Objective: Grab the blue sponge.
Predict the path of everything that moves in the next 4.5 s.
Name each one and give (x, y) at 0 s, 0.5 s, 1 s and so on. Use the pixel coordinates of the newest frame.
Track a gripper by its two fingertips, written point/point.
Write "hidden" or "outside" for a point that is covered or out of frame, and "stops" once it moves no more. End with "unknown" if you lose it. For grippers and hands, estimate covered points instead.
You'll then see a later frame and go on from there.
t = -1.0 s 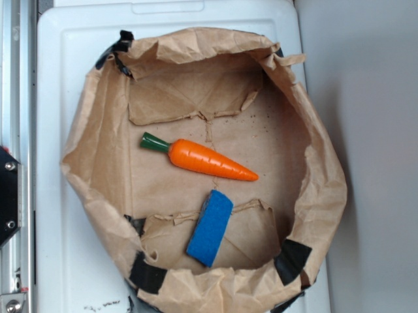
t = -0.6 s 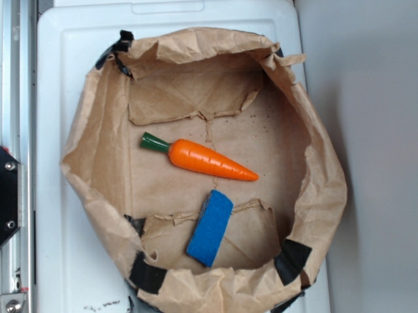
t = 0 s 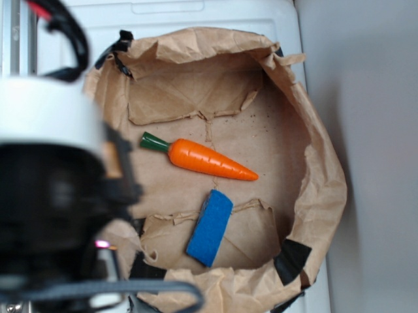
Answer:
blue sponge: (210, 228) (210, 228) hidden hidden hidden hidden (209, 225) (239, 210) (289, 191) (329, 175)
black robot gripper: (136, 190)/(118, 258) (186, 182)/(169, 251) (199, 181)/(184, 249) (212, 180)/(198, 247) (225, 179)/(212, 245) (220, 199)/(207, 252) (206, 208)/(208, 248) (227, 195)/(245, 230) (276, 177)/(298, 210) (315, 163)/(341, 194)

